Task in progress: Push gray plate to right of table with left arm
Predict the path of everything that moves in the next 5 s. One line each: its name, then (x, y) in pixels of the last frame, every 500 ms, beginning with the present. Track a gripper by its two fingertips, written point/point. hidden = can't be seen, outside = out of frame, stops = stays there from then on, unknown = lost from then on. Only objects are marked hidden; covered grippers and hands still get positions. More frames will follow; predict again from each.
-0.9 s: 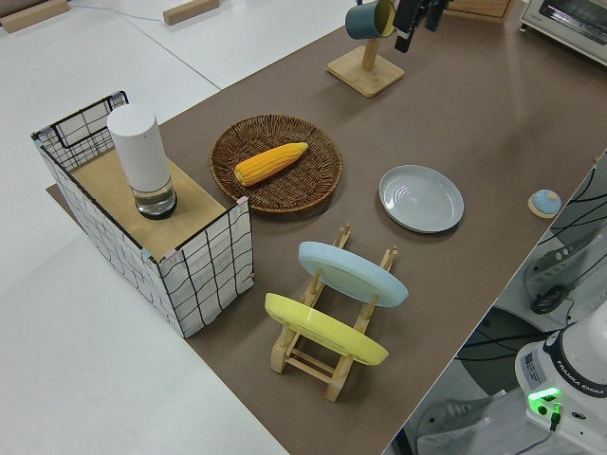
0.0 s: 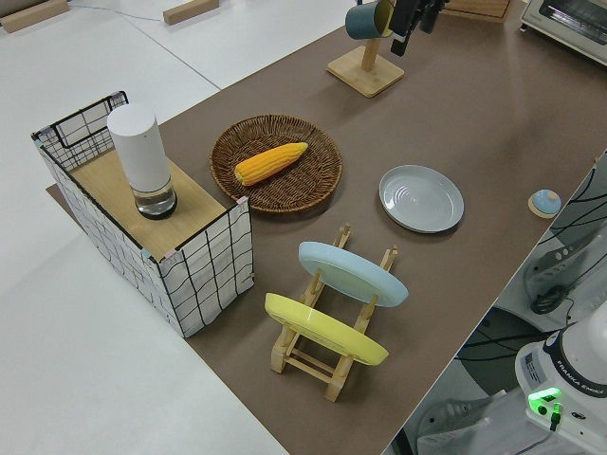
gray plate: (421, 198) (421, 198) (421, 198) (421, 198) (421, 198) (425, 193) (433, 181) (451, 165) (488, 139) (504, 124) (513, 115)
black robot gripper: (397, 54)/(427, 31) (396, 118)/(422, 93) (395, 182)/(417, 155) (395, 219)/(414, 191) (396, 231)/(410, 210) (404, 226)/(411, 215) (417, 212)/(422, 204) (439, 193)/(442, 187) (480, 166)/(483, 160) (498, 151)/(501, 145) (508, 140)/(511, 135)

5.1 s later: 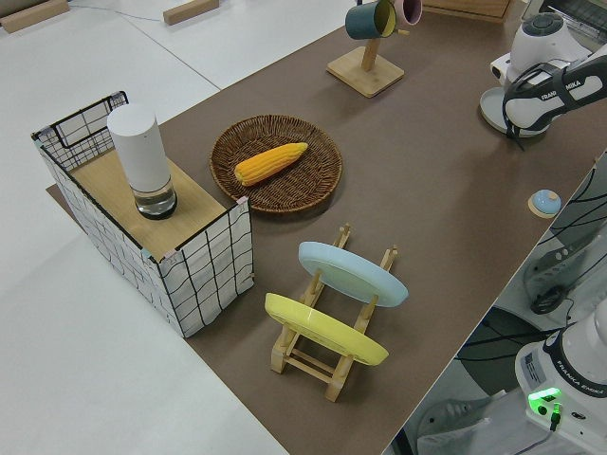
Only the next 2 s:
black robot gripper: (510, 137)/(513, 132) (502, 134)/(507, 116) (472, 115)/(484, 94) (431, 90)/(453, 70) (390, 64)/(421, 45)

